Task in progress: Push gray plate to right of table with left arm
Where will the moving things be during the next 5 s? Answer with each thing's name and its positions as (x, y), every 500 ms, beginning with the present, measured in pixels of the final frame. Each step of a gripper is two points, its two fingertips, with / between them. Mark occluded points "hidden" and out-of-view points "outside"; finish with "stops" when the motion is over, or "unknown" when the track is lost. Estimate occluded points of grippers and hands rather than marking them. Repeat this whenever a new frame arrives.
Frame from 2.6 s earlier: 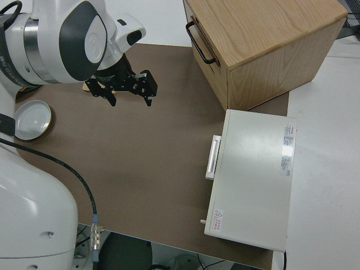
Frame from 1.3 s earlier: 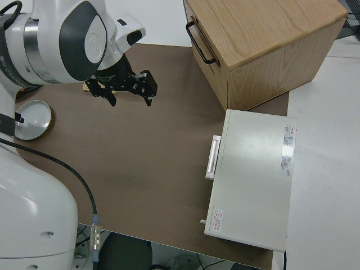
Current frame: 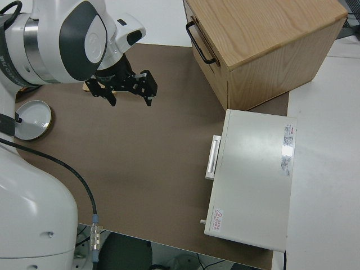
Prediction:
gray plate: (32, 120) (35, 121) (39, 121) (43, 123) (52, 126) (60, 130) (70, 133) (83, 138) (95, 141) (106, 144) (118, 148)
left gripper: (21, 121)/(19, 125) (23, 121)/(21, 124) (25, 121)/(24, 124) (29, 122)/(27, 125) (37, 126)/(36, 128) (45, 130)/(44, 132) (54, 134)/(53, 136) (66, 140)/(64, 142) (77, 144)/(76, 146) (88, 148)/(87, 150) (99, 152)/(98, 154)

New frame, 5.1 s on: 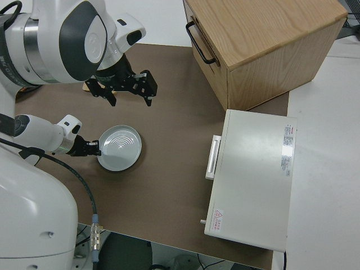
gray plate: (119, 148) (124, 148) (129, 147) stops
left gripper: (101, 152)/(100, 155) (107, 152)/(105, 156) (112, 152)/(110, 156) (116, 150)/(109, 159) (112, 146)/(100, 156) (98, 139)/(80, 146) (75, 132)/(55, 136) (41, 123)/(25, 126) (21, 118)/(7, 120) outside outside

